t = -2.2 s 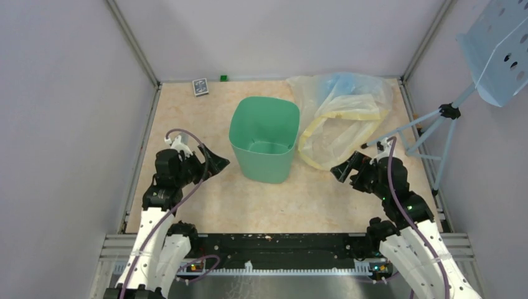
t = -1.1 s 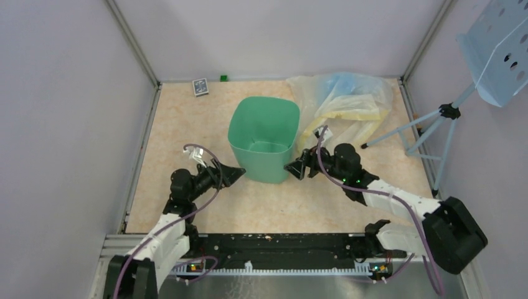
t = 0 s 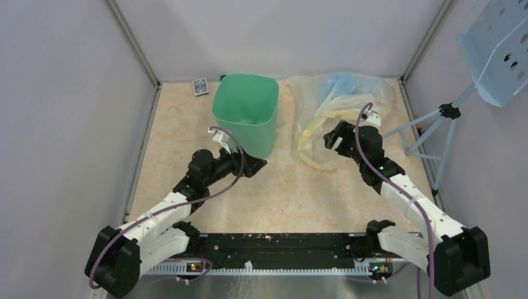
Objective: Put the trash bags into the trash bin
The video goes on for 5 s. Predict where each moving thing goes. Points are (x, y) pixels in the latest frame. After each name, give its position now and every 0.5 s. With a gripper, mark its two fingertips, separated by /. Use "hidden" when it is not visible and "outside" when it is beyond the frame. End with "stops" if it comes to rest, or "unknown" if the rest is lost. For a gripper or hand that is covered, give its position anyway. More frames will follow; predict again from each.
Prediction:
clear plastic bag with yellow rim: (340, 116) (340, 116) (338, 119) (334, 128) (332, 136) stops
blue plastic bag: (340, 86) (340, 86) (337, 90) (334, 96) (332, 101) (332, 101) (332, 102) (332, 102) (332, 102) (331, 102) (329, 106)
robot's left gripper: (253, 158)/(266, 161) (283, 162)/(300, 170) (291, 151)/(307, 156) (302, 128)/(317, 135) (303, 133)/(316, 142) (309, 139)/(309, 139) (324, 133)/(324, 133) (329, 138)/(329, 138) (331, 139)/(331, 139) (320, 139)/(320, 139) (317, 138)/(317, 138)
robot's right gripper: (326, 136)/(342, 141) (342, 155)/(355, 164) (333, 153)/(333, 153) (335, 173)/(335, 173) (334, 177)/(334, 177) (333, 173)/(343, 176) (334, 153)/(334, 153) (317, 166)/(317, 166) (306, 154)/(307, 156) (314, 122)/(320, 136) (322, 109)/(327, 121)

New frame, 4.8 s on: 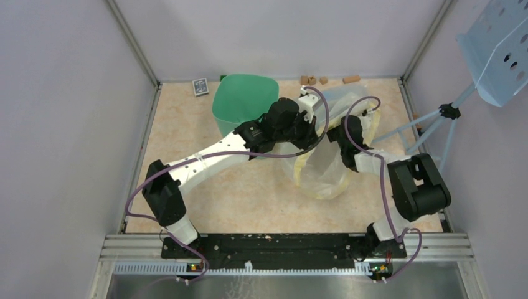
clear plastic bag with yellow rim: (331, 140) (330, 137) (327, 136) (327, 135) (330, 131) (339, 114) (341, 110) (339, 114) stops
blue plastic bag: (331, 104) (324, 111) (322, 124) (335, 130) (361, 120) (332, 142) (309, 170) (313, 182) (314, 183) (317, 183) (317, 175)
robot's left gripper: (318, 139)/(318, 139) (311, 133)/(311, 133) (307, 126)/(307, 126) (308, 125)/(308, 125) (324, 126)/(324, 126) (328, 76)/(336, 78) (312, 80)/(330, 87) (290, 156)/(306, 166) (290, 179)/(302, 186) (295, 188)/(307, 192) (295, 186)/(295, 186)
robot's right gripper: (320, 109)/(325, 123) (324, 112)/(325, 114) (326, 122)/(326, 122) (338, 109)/(338, 109) (371, 102)/(371, 102) (340, 129)/(340, 129) (314, 159)/(314, 159) (327, 183)/(327, 183) (329, 182)/(329, 182) (328, 180)/(328, 180) (338, 169)/(338, 169)

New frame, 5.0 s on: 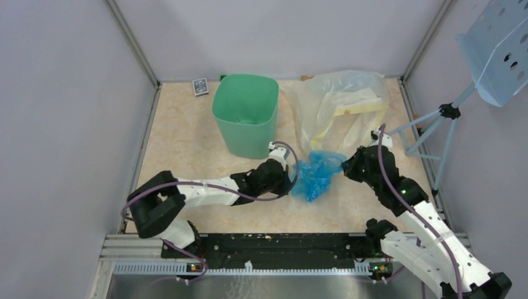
blue plastic bag: (317, 174) (308, 170) (292, 172) (288, 180) (292, 183) (293, 184) (293, 180) (294, 177) (288, 186) (277, 202) (275, 206)
robot's left gripper: (292, 184)/(292, 184) (263, 174)/(263, 174) (244, 166)/(244, 166) (256, 174)/(256, 174) (262, 175)/(262, 175) (262, 176)/(262, 176) (254, 178)/(254, 178) (250, 184)/(250, 184) (242, 154)/(242, 154) (221, 156)/(244, 155) (234, 177)/(254, 178)
robot's right gripper: (343, 164)/(343, 164) (363, 161)/(363, 161) (351, 168)/(351, 168) (314, 174)/(326, 172) (295, 168)/(307, 163) (283, 171)/(296, 165) (311, 153)/(312, 153) (308, 142)/(308, 142) (285, 167)/(285, 167) (266, 205)/(268, 201) (281, 198)/(292, 188)

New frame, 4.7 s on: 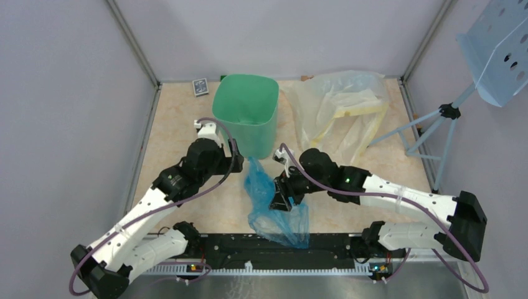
blue plastic bag: (276, 206) (274, 206) (273, 206) (278, 193) (286, 184) (288, 192) (288, 199) (287, 201) (281, 203) (271, 208) (269, 210)
robot's left gripper: (219, 159)/(242, 158) (240, 185)/(259, 185) (248, 189)/(252, 189) (245, 187)/(245, 187) (242, 187)/(242, 187) (244, 190)/(244, 190) (234, 188)/(251, 186) (242, 186)/(258, 185) (245, 180)/(258, 179) (250, 177)/(250, 177) (249, 186)/(249, 186)
robot's right gripper: (269, 206)/(276, 196) (288, 204)/(299, 196) (297, 201)/(297, 201) (323, 166)/(323, 166) (348, 165)/(348, 165) (331, 172)/(334, 171) (299, 173)/(310, 168) (294, 178)/(304, 175) (293, 183)/(293, 183) (277, 207)/(278, 207) (291, 174)/(297, 172)

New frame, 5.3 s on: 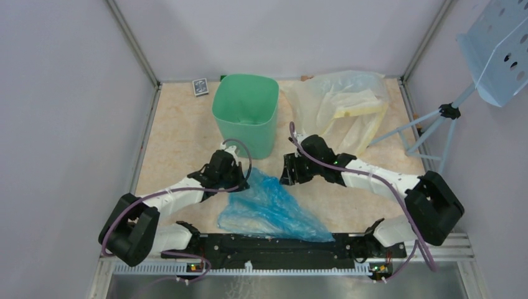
blue plastic bag: (269, 211) (269, 211) (274, 207) (274, 207) (274, 208) (278, 205) (290, 202) (294, 198) (294, 198) (298, 197) (300, 192)
robot's left gripper: (249, 186)/(249, 186) (248, 189)/(248, 189) (248, 189)/(248, 189) (249, 189)/(249, 189) (249, 189)/(249, 189) (248, 189)/(248, 189) (250, 189)/(250, 189) (258, 182)/(271, 190) (274, 198)/(283, 207) (283, 201)/(283, 201) (277, 189)/(277, 189)
robot's right gripper: (280, 181)/(289, 179) (274, 187)/(274, 187) (295, 162)/(295, 162) (294, 169)/(301, 169) (276, 180)/(285, 179) (289, 169)/(289, 169) (312, 160)/(312, 161) (308, 156)/(309, 156) (305, 157)/(305, 157) (306, 154)/(306, 154) (309, 149)/(309, 149)

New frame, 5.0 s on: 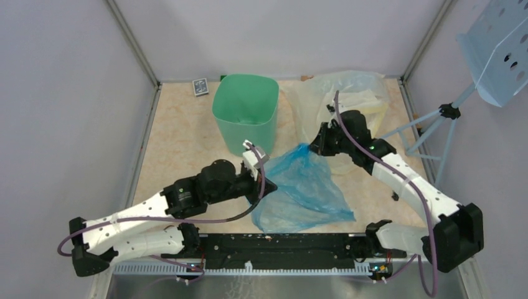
blue plastic bag: (300, 192) (281, 146) (237, 112) (242, 119) (251, 121) (254, 121) (252, 113) (250, 98) (253, 91) (256, 97) (255, 100)
robot's left gripper: (277, 187)/(277, 187) (250, 128)/(250, 128) (201, 79)/(201, 79) (256, 79)/(256, 79) (255, 66)/(255, 66) (261, 65)/(261, 65) (256, 53)/(256, 53) (253, 45)/(253, 45) (238, 39)/(254, 38) (204, 84)/(228, 86) (202, 107)/(202, 107)
robot's right gripper: (309, 147)/(309, 147) (308, 95)/(308, 95) (266, 63)/(266, 63) (260, 76)/(270, 75) (266, 87)/(268, 87) (304, 110)/(320, 102) (285, 122)/(299, 111) (287, 102)/(288, 102) (300, 81)/(300, 81) (297, 86)/(297, 86) (295, 95)/(296, 95)

